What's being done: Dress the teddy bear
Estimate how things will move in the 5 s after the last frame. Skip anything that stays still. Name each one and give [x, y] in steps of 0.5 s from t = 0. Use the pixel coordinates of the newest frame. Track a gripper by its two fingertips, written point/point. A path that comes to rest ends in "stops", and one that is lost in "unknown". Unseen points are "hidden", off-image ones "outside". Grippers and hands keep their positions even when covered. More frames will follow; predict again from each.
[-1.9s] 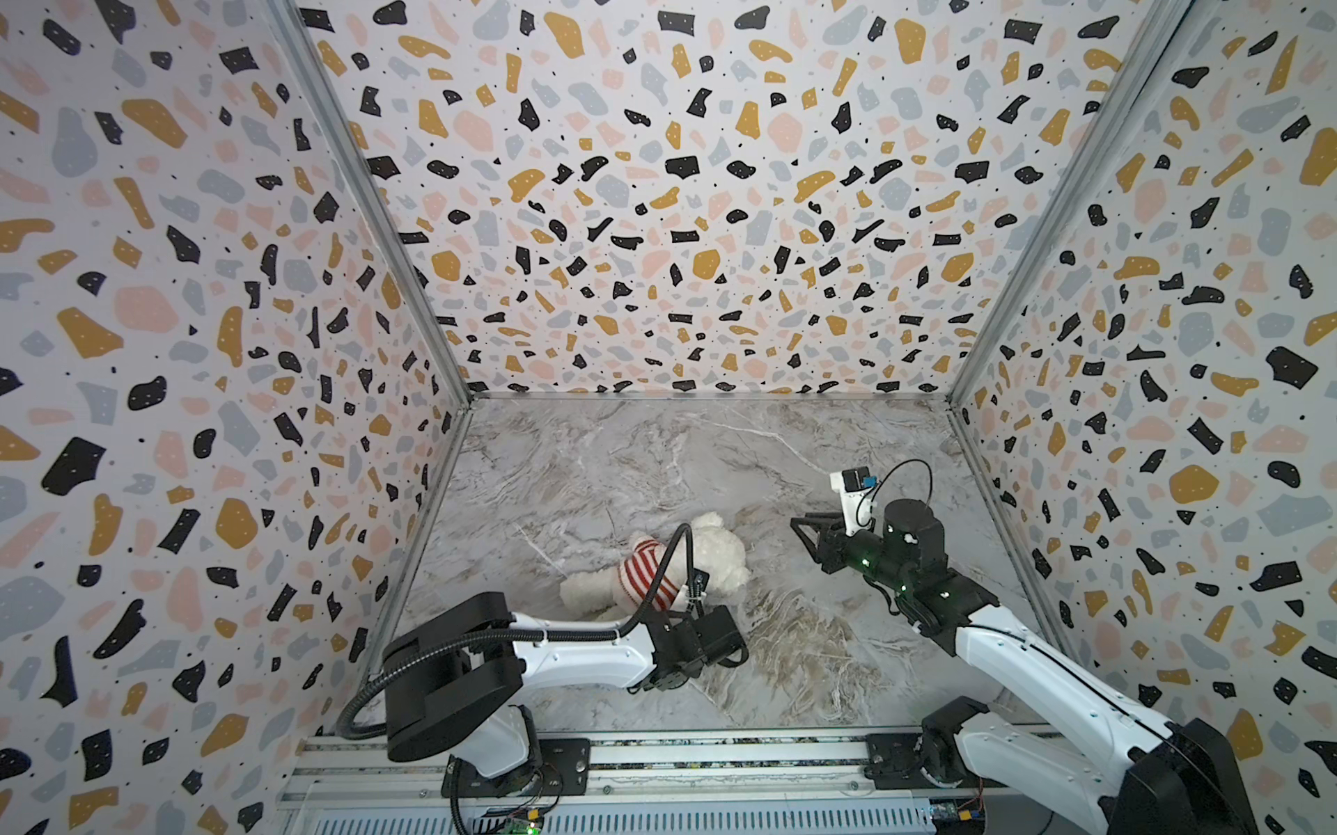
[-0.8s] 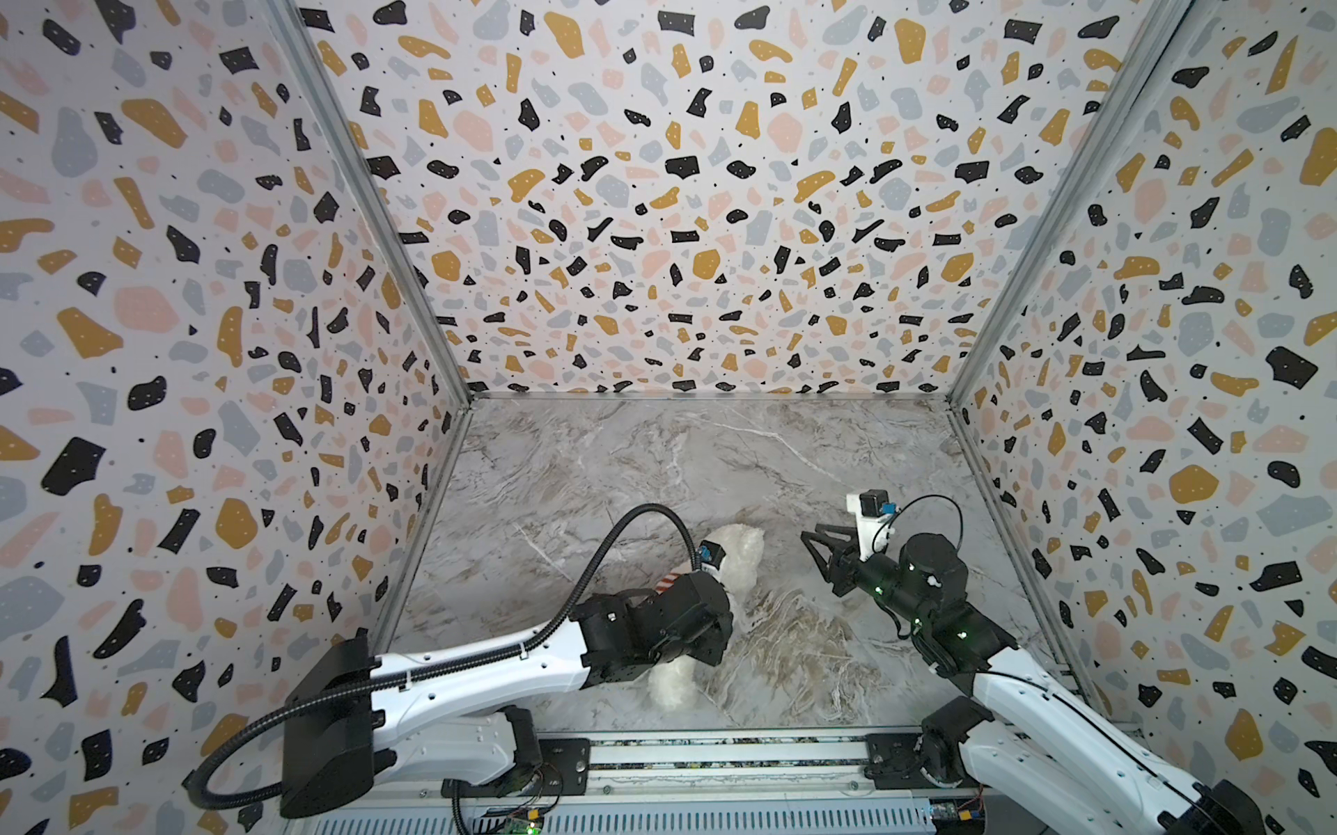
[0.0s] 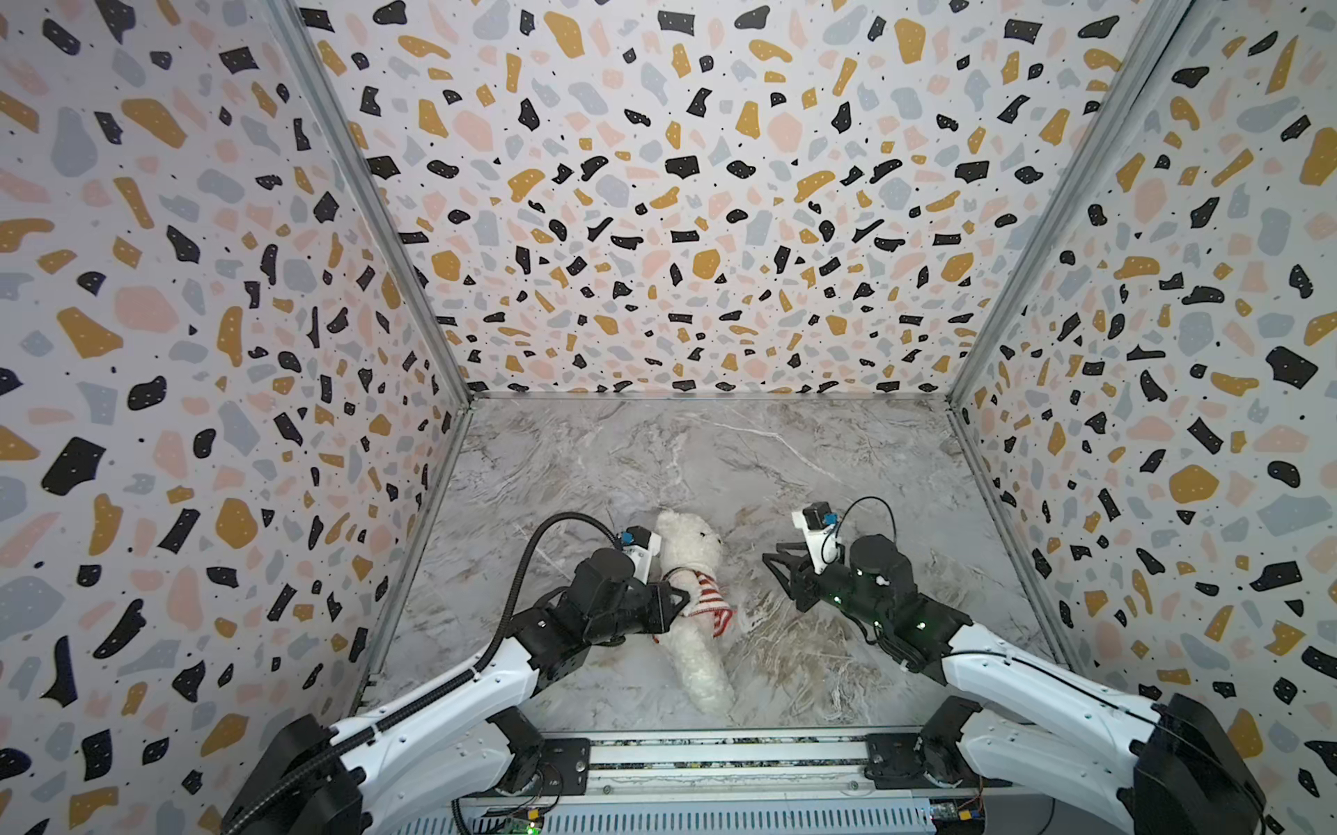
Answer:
white teddy bear: [694, 599] [673, 603] [656, 605] [659, 605] [665, 605] [670, 605] [669, 596] [666, 577] [668, 552] [673, 528] [674, 528]
red and white striped sweater: [698, 603] [676, 600] [658, 597] [661, 597] [665, 597] [667, 597] [667, 592] [665, 581] [668, 562] [673, 543] [674, 543]
robot's left gripper: [687, 597]/[688, 597] [638, 592]/[664, 586] [600, 580]/[636, 562] [597, 547]/[629, 529] [622, 548]/[649, 530] [643, 538]/[658, 527] [652, 533]/[653, 531] [656, 506]/[657, 506] [664, 476]/[664, 476] [665, 454]/[666, 454] [668, 456]/[668, 456]
robot's right gripper: [763, 557]/[775, 550] [686, 591]/[693, 583] [683, 604]/[688, 599] [688, 602]/[693, 598] [692, 602]/[697, 598] [694, 601]/[699, 597] [697, 600]/[702, 596] [713, 590]/[722, 578] [715, 597]/[725, 576] [706, 592]/[717, 570] [700, 582]/[711, 560]

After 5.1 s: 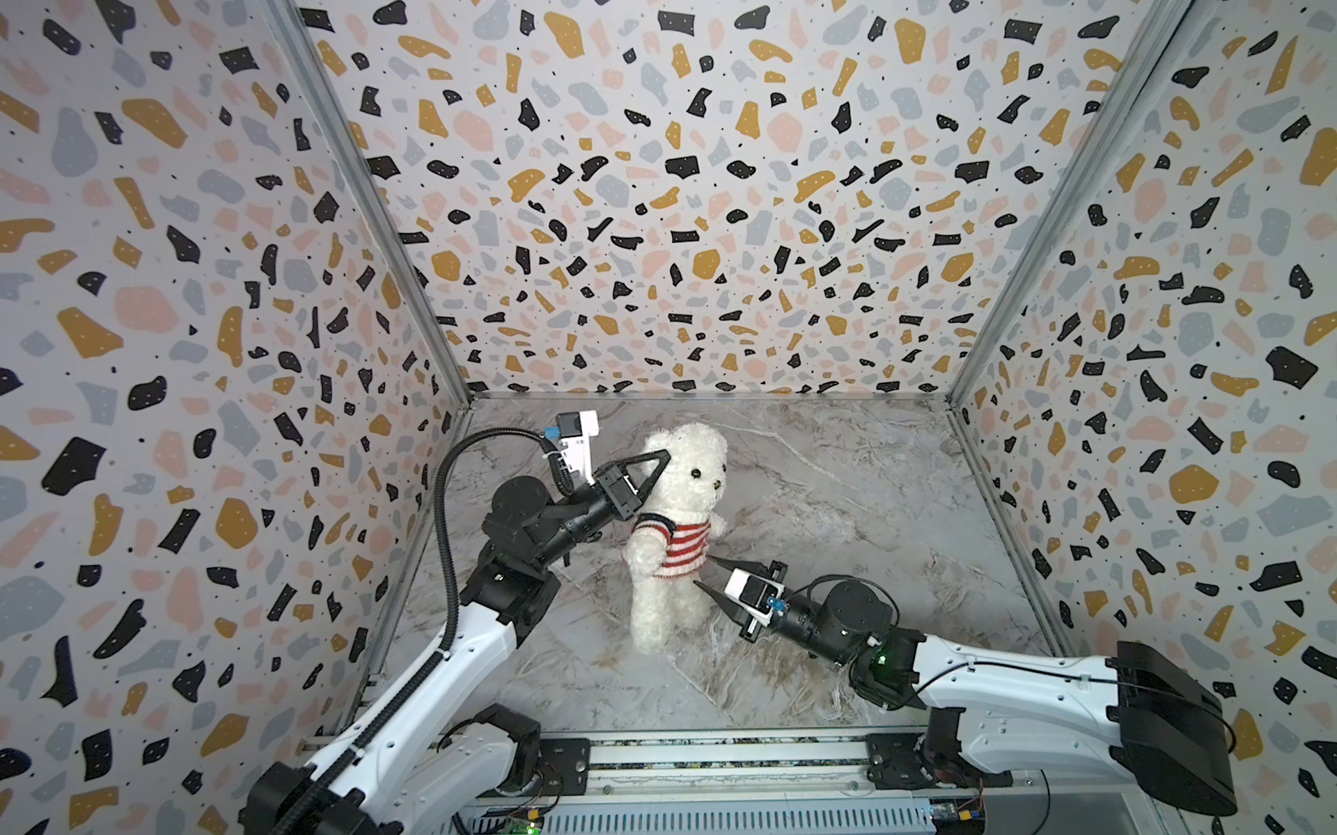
white teddy bear: [675, 528] [677, 526] [677, 526] [678, 539] [679, 552] [680, 554] [683, 550] [685, 545] [683, 547] [681, 555] [679, 558]
red and white striped sweater: [675, 543] [677, 539] [677, 539] [676, 552] [675, 566] stops
robot's left gripper: [668, 455]/[669, 455] [668, 452]/[668, 452] [668, 454]/[669, 454] [671, 475]/[671, 475] stops
robot's right gripper: [695, 582]/[705, 560] [678, 581]/[688, 559] [683, 565]/[684, 563] [692, 596]/[692, 596] [708, 612]/[715, 595] [734, 605]/[747, 583] [702, 586]/[713, 567] [698, 582]/[708, 563] [703, 565]/[703, 565] [696, 591]/[696, 591] [705, 618]/[717, 587]

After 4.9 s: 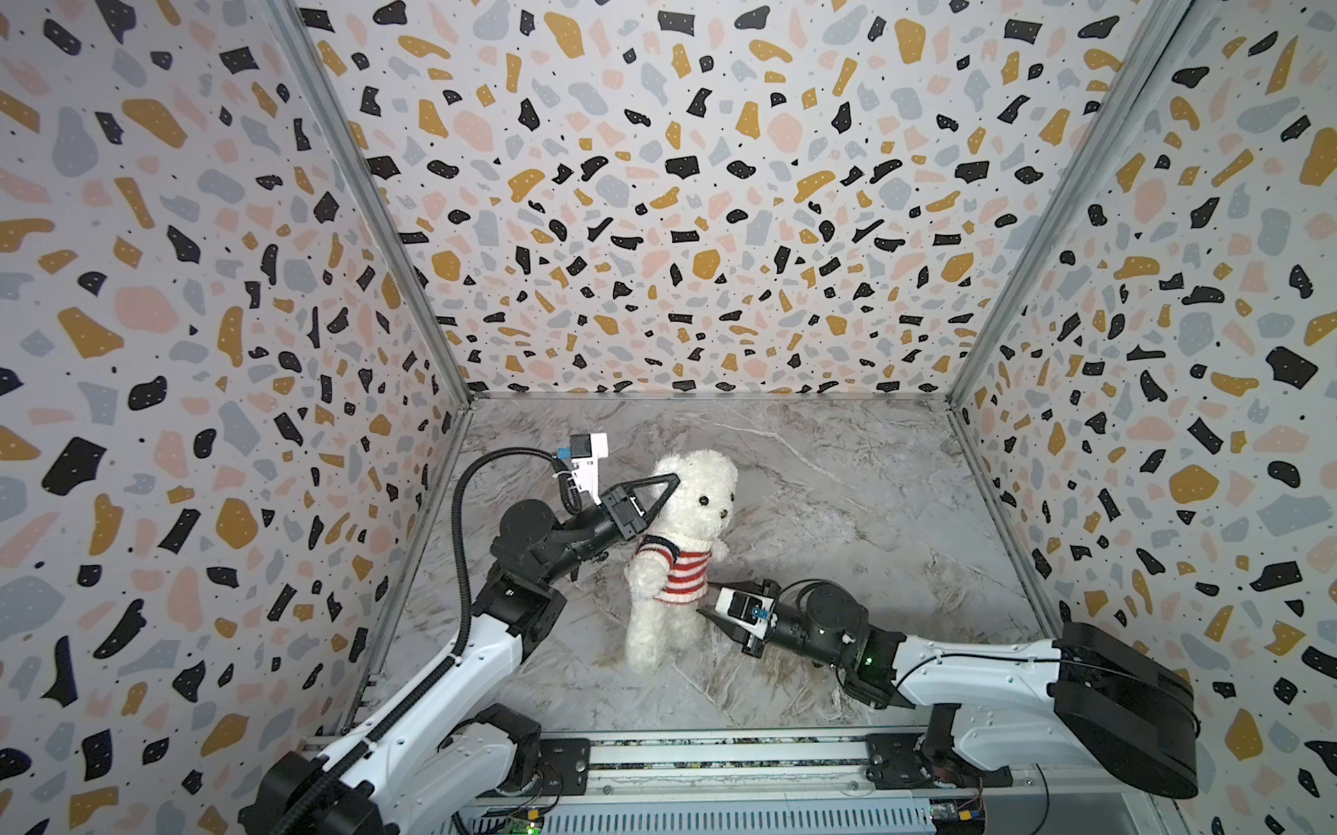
white teddy bear: [679, 553] [677, 578] [689, 610] [671, 611] [653, 613] stops
red and white striped sweater: [677, 570] [671, 593] [687, 618] [670, 613] [652, 607] stops
robot's left gripper: [677, 479]/[677, 479] [692, 511]/[692, 510] [690, 530]/[690, 530] [649, 543]/[660, 539] [609, 546]/[649, 540] [551, 541]/[601, 525] [503, 551]/[557, 527] [484, 554]/[543, 533] [482, 566]/[540, 544] [477, 560]/[535, 539] [477, 553]/[534, 532]
robot's right gripper: [699, 610]/[707, 587] [750, 607]/[772, 569] [765, 597]/[790, 561] [761, 598]/[786, 562] [784, 568]/[818, 548] [827, 544]/[873, 539] [860, 521]/[910, 524] [883, 517]/[936, 518] [884, 532]/[937, 534] [877, 530]/[928, 532] [875, 519]/[925, 521]

